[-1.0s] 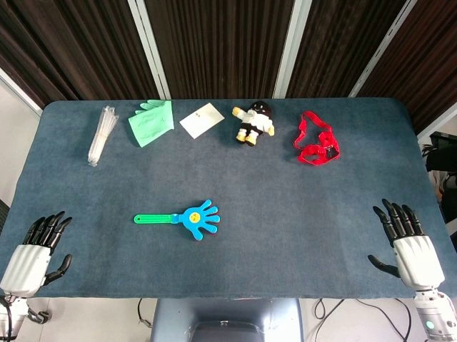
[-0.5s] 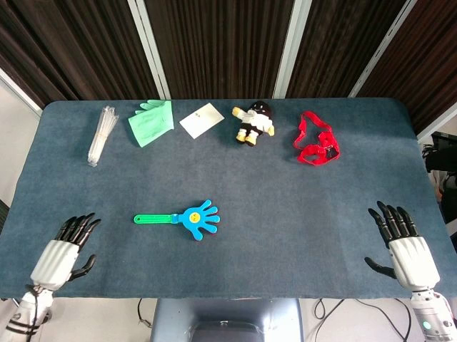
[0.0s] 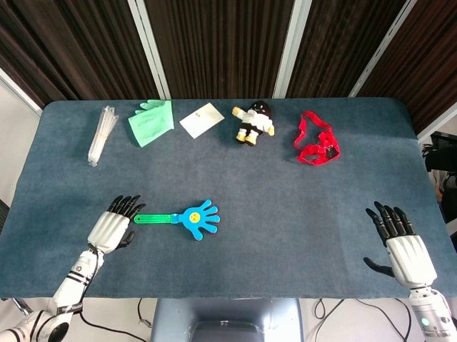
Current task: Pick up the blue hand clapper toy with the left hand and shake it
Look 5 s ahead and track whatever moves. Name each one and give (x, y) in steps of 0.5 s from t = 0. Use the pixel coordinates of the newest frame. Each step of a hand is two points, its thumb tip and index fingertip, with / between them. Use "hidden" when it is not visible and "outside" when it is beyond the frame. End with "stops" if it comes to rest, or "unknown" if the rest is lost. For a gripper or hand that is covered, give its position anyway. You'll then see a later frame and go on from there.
blue hand clapper toy with green handle: (183, 219) (183, 219) (183, 220) (184, 221) (184, 221) (186, 214) (187, 217) (181, 192) (165, 177) (189, 207) (189, 192)
left robot hand: (134, 232)/(145, 204) (145, 230)/(156, 209) (153, 229)/(162, 212) (156, 225)/(162, 212) (156, 224)/(162, 213) (159, 223)/(164, 211) (161, 227)/(166, 214) (153, 212)/(157, 199) (139, 203)/(142, 187) (159, 222)/(164, 209) (156, 209)/(161, 194)
right robot hand: (364, 259)/(367, 209) (363, 261)/(365, 211) (365, 261)/(368, 211) (368, 261)/(371, 210) (368, 260)/(371, 210) (366, 261)/(369, 211) (366, 264)/(368, 213) (364, 266)/(365, 214) (363, 267)/(363, 217) (361, 269)/(360, 218) (365, 267)/(365, 216)

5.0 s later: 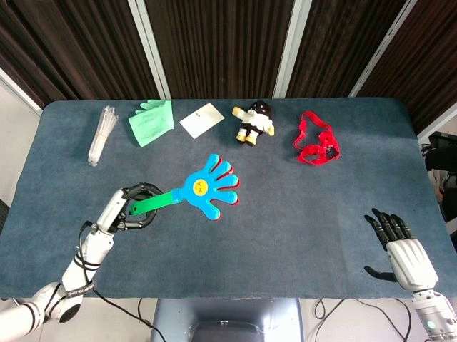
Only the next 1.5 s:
blue hand clapper toy with green handle: (189, 192) (195, 219) (199, 220) (195, 228)
left robot hand: (156, 209)/(161, 194) (166, 230)/(172, 219) (170, 229)/(176, 217) (163, 229)/(172, 204)
right robot hand: (365, 267)/(365, 216) (359, 271)/(356, 220) stops

